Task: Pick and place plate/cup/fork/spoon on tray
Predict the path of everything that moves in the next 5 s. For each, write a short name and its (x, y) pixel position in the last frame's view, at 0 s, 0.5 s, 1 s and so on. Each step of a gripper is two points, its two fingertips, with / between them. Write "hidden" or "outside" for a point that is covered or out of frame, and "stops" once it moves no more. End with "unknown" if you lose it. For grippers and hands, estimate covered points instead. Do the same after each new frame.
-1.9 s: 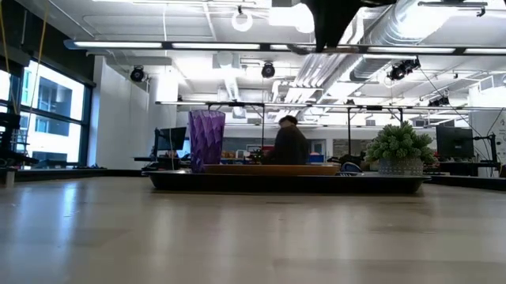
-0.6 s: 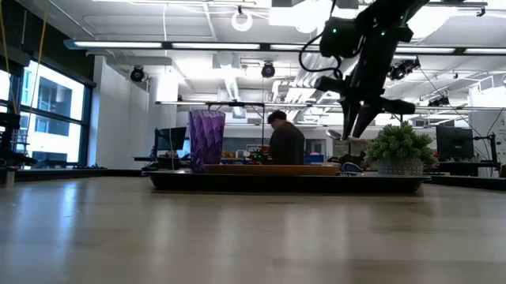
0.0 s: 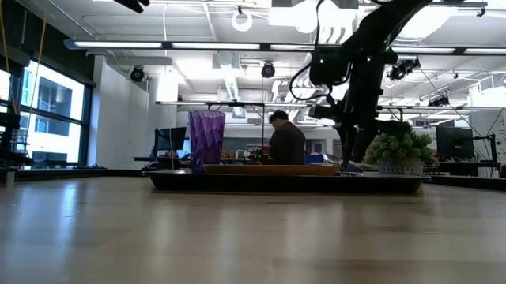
robot's right gripper: (347, 164)/(349, 164) (348, 174)/(350, 174) (348, 183)/(350, 184) (344, 183)/(354, 185) (344, 183)/(354, 185) (342, 181)/(352, 183) (341, 181)/(352, 183) (339, 181)/(354, 183) (343, 181)/(358, 183) (343, 181)/(359, 183) (338, 180)/(353, 182)

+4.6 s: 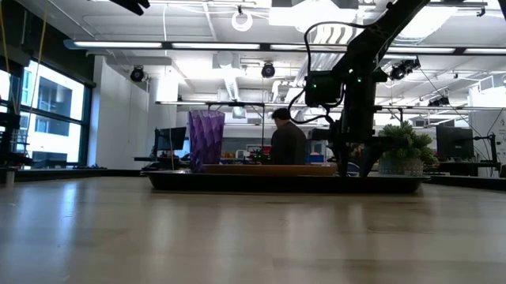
robot's right gripper: (343, 181)/(359, 183) (338, 180)/(353, 182) (340, 180)/(355, 182) (345, 181)/(357, 183) (345, 181)/(354, 183) (342, 180)/(351, 182) (342, 180)/(351, 182) (342, 180)/(351, 182) (341, 180)/(352, 182) (338, 180)/(353, 183) (338, 173)/(353, 176)

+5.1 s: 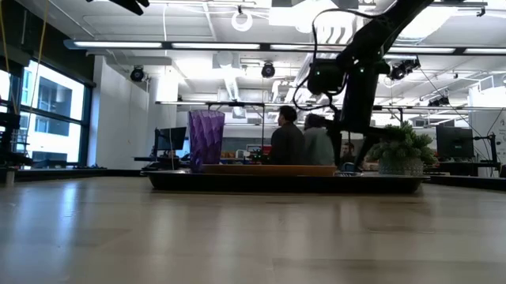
robot's left gripper: (144, 14)/(149, 7) (144, 14)/(148, 7) outside outside (111, 11)/outside (107, 54)/(93, 41) (113, 56)/(100, 43) stops
robot's right gripper: (337, 168)/(352, 171) (319, 117)/(331, 124) (278, 6)/(282, 22) outside outside outside outside outside outside outside outside/(426, 11)

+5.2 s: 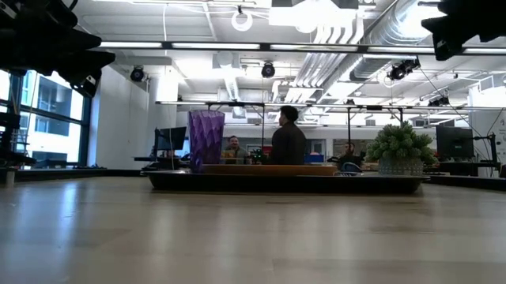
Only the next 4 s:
robot's right gripper: (436, 9)/(421, 23) (417, 52)/(404, 65) stops

